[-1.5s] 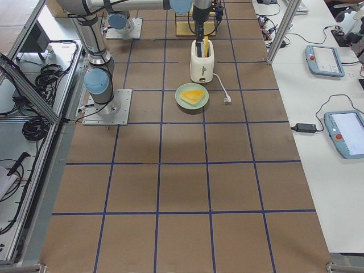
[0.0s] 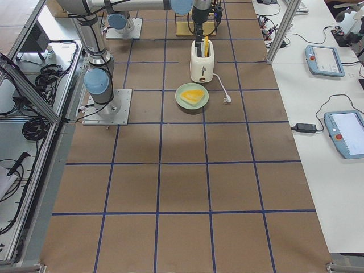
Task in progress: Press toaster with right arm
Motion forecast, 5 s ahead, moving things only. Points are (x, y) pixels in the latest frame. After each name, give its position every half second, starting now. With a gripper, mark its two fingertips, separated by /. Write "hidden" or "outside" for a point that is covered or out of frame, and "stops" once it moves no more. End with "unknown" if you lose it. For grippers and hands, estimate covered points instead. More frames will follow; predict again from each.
black robot gripper: (197, 44)/(198, 44) (201, 49)/(202, 49) (205, 54)/(206, 54) (205, 60)/(206, 60) (202, 66)/(204, 66) (203, 70)/(204, 70) (203, 73)/(204, 73) (204, 76)/(205, 76) (204, 77)/(205, 77) (205, 70)/(206, 70) (207, 58)/(208, 58)

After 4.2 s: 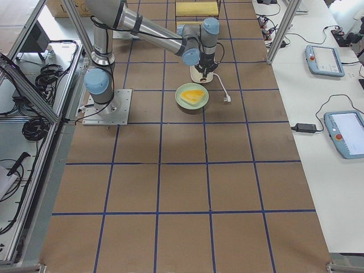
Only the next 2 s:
black robot gripper: (204, 77)/(205, 77) (206, 64)/(207, 64) (207, 53)/(208, 53) (204, 45)/(206, 45) (202, 44)/(203, 44)

